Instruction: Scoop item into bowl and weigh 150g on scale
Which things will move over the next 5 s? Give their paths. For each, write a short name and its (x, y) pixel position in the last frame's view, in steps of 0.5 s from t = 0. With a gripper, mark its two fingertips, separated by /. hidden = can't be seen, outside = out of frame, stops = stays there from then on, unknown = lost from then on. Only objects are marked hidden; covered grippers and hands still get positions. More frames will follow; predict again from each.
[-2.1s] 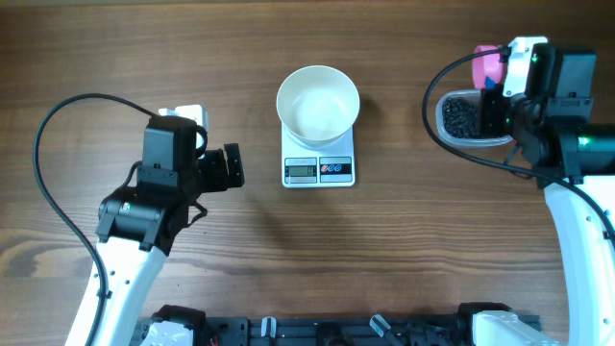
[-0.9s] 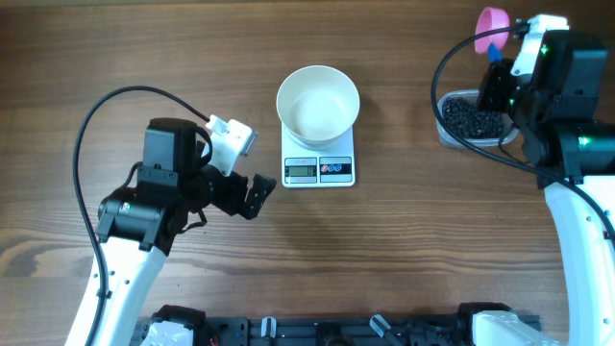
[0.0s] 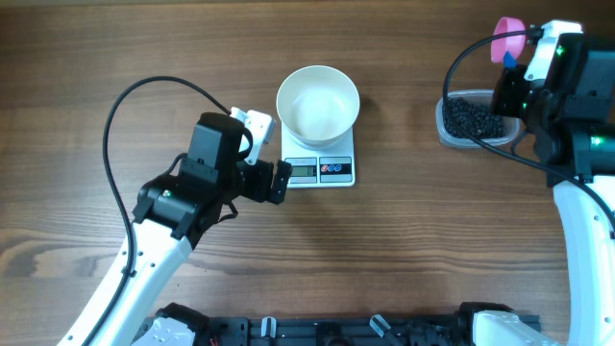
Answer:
pink scoop with blue handle: (507, 46) (506, 47) (506, 48) (509, 50) (520, 60) (534, 75) (514, 86) (499, 100) (489, 111) (489, 115) (484, 116)
robot's right gripper: (511, 75)/(516, 76) (511, 76)/(516, 77) (510, 77)/(515, 77) (511, 77)/(516, 77) (517, 90)/(522, 90) (546, 103)/(551, 103) (525, 109)/(530, 109) (511, 117)/(516, 117) (505, 125)/(509, 125) (502, 128)/(506, 128) (492, 128)/(496, 128)

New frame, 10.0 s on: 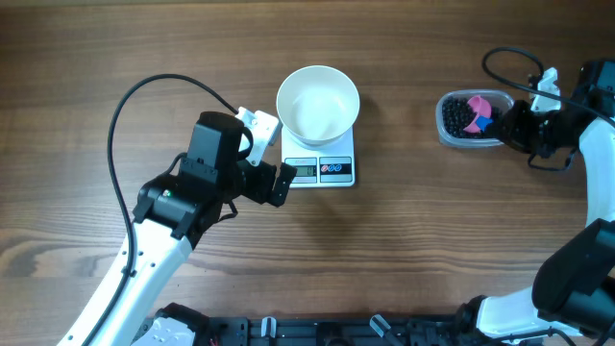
pink scoop with blue handle: (480, 116) (480, 117) (479, 117) (479, 117) (479, 117) (479, 116) (483, 115) (483, 115) (482, 115) (482, 112) (494, 106)
robot's right gripper: (488, 130)/(491, 132) (487, 133)/(489, 134) (487, 132)/(489, 134) (486, 132)/(488, 134) (485, 132)/(488, 133) (486, 130)/(489, 132) (498, 129)/(501, 131) (496, 130)/(499, 132) (496, 132)/(498, 134) (498, 128)/(500, 130) (513, 123)/(514, 125)

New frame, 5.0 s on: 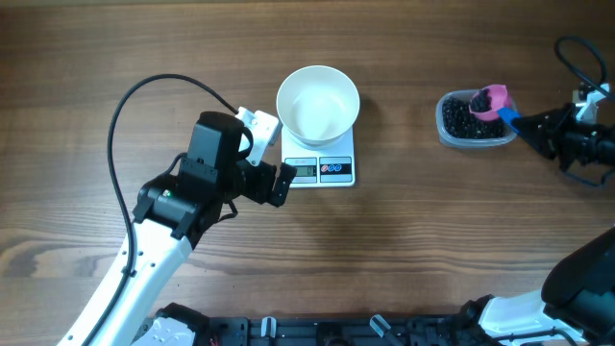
pink scoop with blue handle: (494, 106) (481, 85) (417, 70) (364, 55) (340, 63) (335, 79) (339, 81) (334, 85) (332, 84) (329, 78) (329, 71)
robot's right gripper: (513, 123)/(514, 125) (507, 107)/(507, 110) (446, 94)/(446, 96) (394, 77)/(395, 78) (368, 88)/(369, 88) (364, 97)/(367, 96) (367, 100)/(370, 99) (359, 105)/(362, 103) (360, 105)/(363, 102) (359, 98)/(361, 95) (356, 96)/(358, 93)

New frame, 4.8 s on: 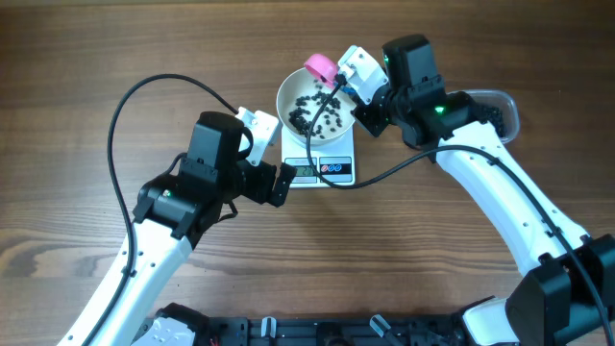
pink scoop with blue handle: (328, 74) (332, 68) (370, 19) (509, 2) (500, 47) (497, 84) (500, 104) (496, 113) (487, 118) (480, 116) (477, 116)
robot's right gripper: (354, 95)/(357, 92) (357, 92)/(360, 89) (391, 48)/(395, 47) (518, 31)/(523, 31) (512, 63)/(516, 64) (498, 114)/(502, 115) (513, 128)/(517, 128) (505, 133)/(509, 133) (499, 136)/(503, 136) (486, 132)/(490, 133) (480, 135)/(484, 135)

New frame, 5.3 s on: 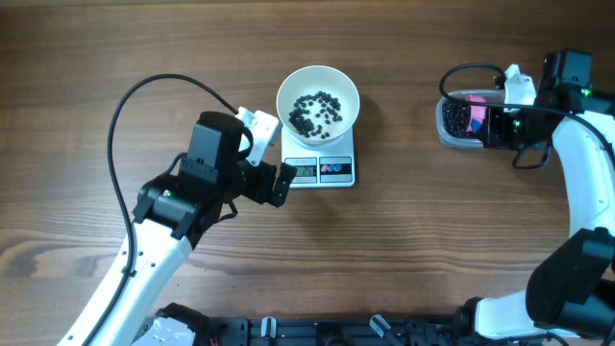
pink scoop with blue handle: (477, 116) (474, 115) (474, 114) (473, 113) (472, 114) (472, 114) (472, 114) (475, 112) (479, 109) (483, 106) (479, 86)
robot's right gripper: (478, 135)/(482, 135) (476, 134)/(480, 134) (481, 130)/(484, 131) (478, 130)/(482, 130) (477, 132)/(480, 133) (482, 132)/(486, 133) (481, 131)/(484, 132) (486, 130)/(489, 131) (499, 132)/(501, 134) (507, 128)/(508, 130) (502, 112)/(502, 114)

